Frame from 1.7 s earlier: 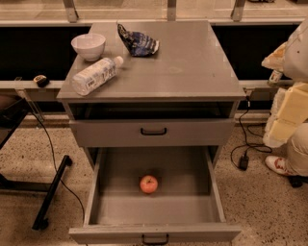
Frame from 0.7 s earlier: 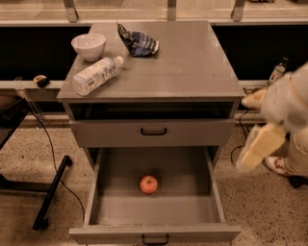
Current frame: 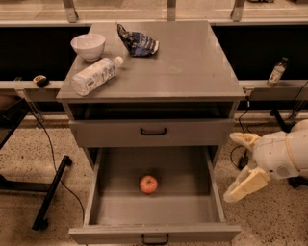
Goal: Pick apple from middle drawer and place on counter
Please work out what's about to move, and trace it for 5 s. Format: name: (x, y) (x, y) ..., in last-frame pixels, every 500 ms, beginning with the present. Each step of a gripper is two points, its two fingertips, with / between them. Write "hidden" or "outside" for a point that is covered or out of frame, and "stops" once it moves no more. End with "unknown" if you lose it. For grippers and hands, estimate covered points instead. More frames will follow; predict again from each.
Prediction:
white gripper with yellow fingers: (230, 135)/(227, 198) (220, 140)/(215, 201) (204, 149)/(195, 204) (192, 155)/(180, 206) (194, 152)/(180, 202) (184, 154)/(168, 199) (174, 156)/(159, 200) (167, 159)/(152, 201) (160, 162)/(145, 202) (154, 165)/(139, 204) (148, 171)/(137, 200)

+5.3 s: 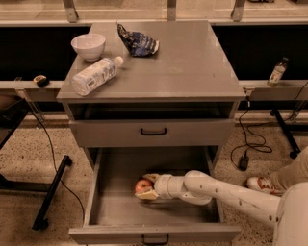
red apple: (144, 188) (144, 188) (145, 187) (151, 183) (164, 177) (164, 177) (169, 174) (178, 172) (182, 169) (187, 154) (196, 132)
white gripper with yellow fingers: (143, 176)/(136, 195) (143, 176)/(135, 195) (144, 175)/(137, 194) (150, 171)/(143, 191) (162, 165)/(156, 186) (162, 164)/(156, 186) (167, 161)/(161, 184) (174, 157)/(169, 183) (177, 154)/(173, 182) (183, 138)/(179, 166) (192, 116)/(187, 143)

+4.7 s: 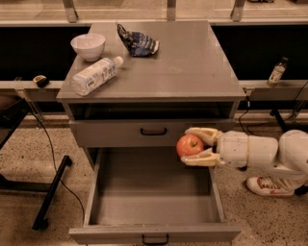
red apple: (190, 148) (199, 124) (205, 99) (206, 83) (205, 76) (202, 74) (200, 72) stops
white gripper with yellow fingers: (185, 132)/(182, 160) (195, 108)/(189, 135) (202, 83)/(194, 109) (203, 68)/(195, 89) (202, 63)/(194, 81) (200, 62)/(191, 77) (197, 61)/(189, 74) (197, 61)/(189, 74) (197, 61)/(188, 74) (204, 55)/(191, 77) (211, 49)/(193, 79)

